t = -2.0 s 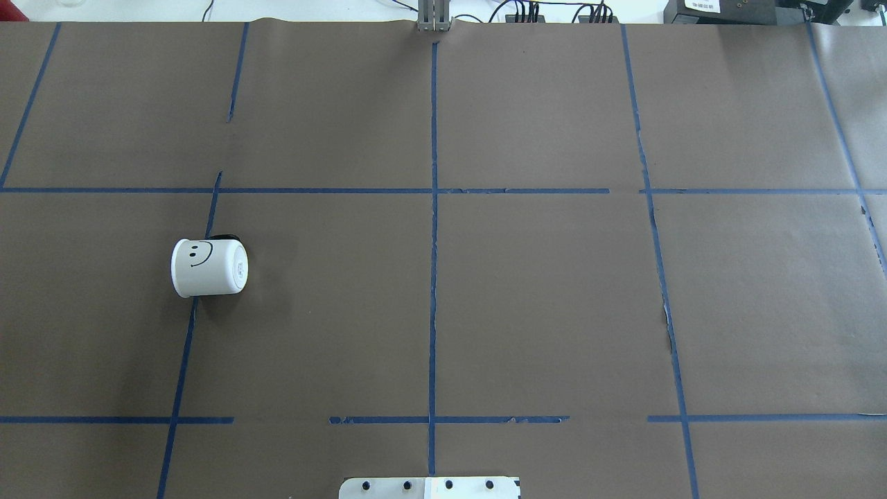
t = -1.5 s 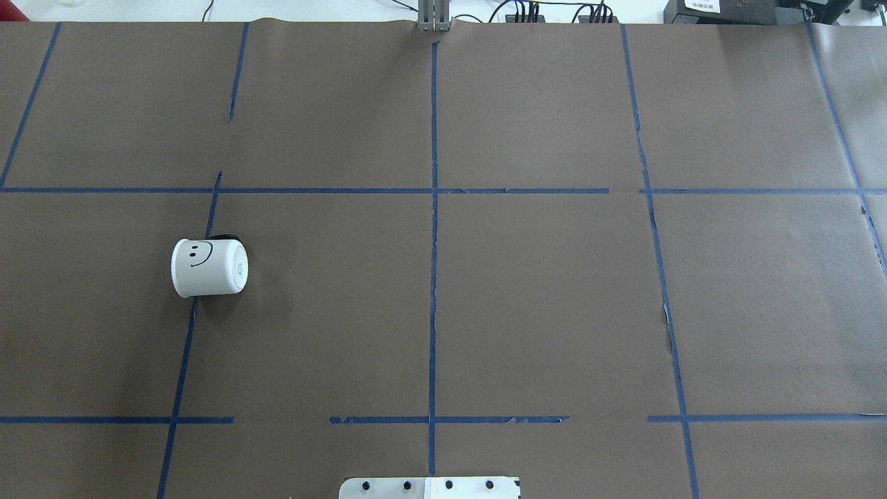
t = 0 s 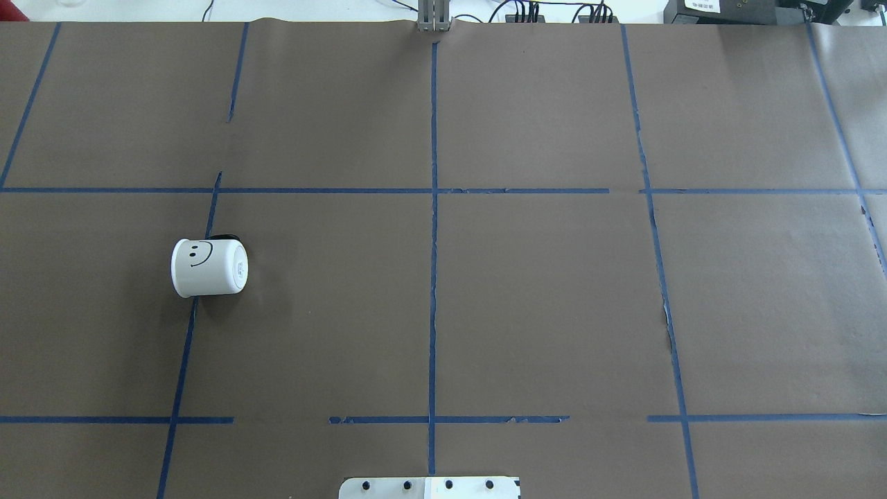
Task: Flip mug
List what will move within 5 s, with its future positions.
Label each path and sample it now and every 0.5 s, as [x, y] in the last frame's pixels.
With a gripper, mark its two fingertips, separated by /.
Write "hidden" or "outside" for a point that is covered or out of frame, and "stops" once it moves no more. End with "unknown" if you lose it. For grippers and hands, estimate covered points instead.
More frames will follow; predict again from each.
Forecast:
white smiley mug with black handle: [209, 266] [209, 266] [209, 266] [209, 266] [209, 266] [209, 266] [223, 263] [240, 259] [264, 251] [342, 216] [384, 208]
robot's left gripper: outside outside [15, 179]/[46, 178] [84, 222]/[103, 216] [163, 247]/[178, 239] [197, 264]/[209, 254] [217, 259]/[221, 253] [228, 256]/[228, 255] [273, 238]/[275, 237] [361, 199]/[363, 198] [408, 191]/[411, 189]

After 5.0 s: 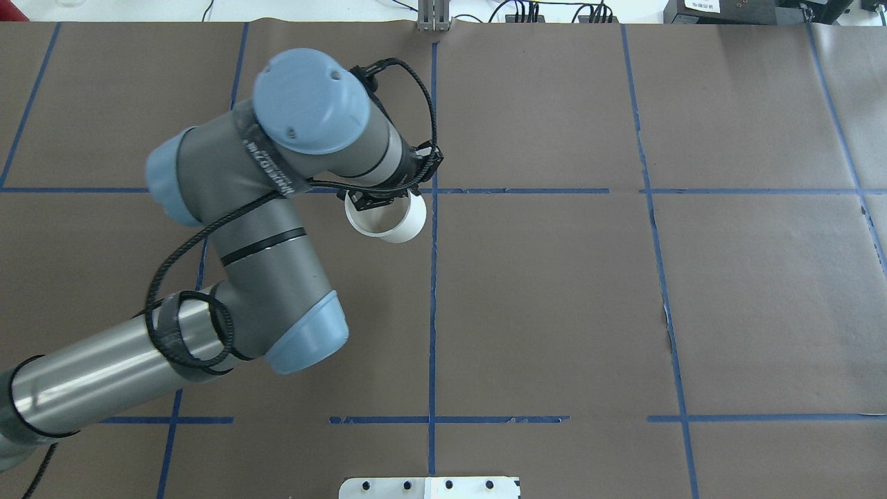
white smiley mug with black handle: [387, 208] [414, 234] [421, 269] [419, 285] [421, 291] [424, 297] stops
robot's left gripper: [411, 192]/[414, 190] [441, 221]/[444, 219] [445, 259]/[448, 258] [443, 278]/[446, 277] [445, 283]/[448, 281] [448, 289]/[451, 288] [446, 294]/[455, 290] [424, 289]/[474, 275] [356, 230]/[419, 222] [217, 148]/[272, 152] [35, 120]/[83, 137]

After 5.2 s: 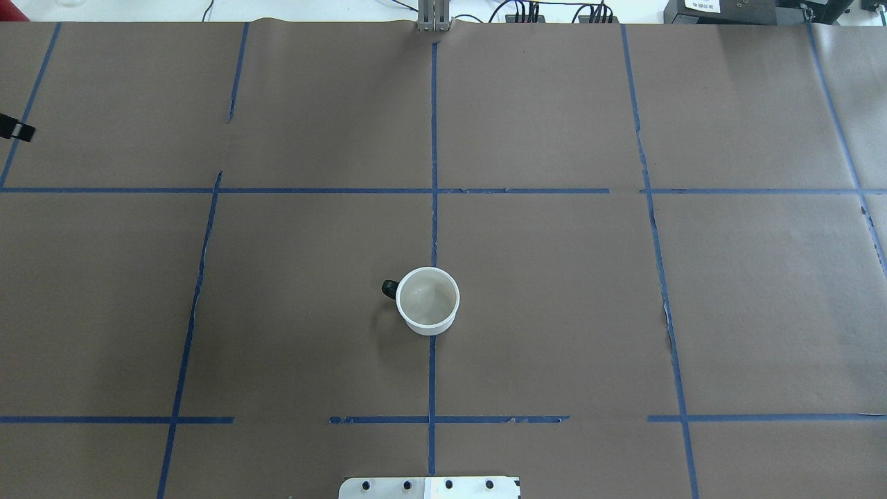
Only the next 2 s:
robot's left gripper: outside/[20, 134] outside outside outside outside

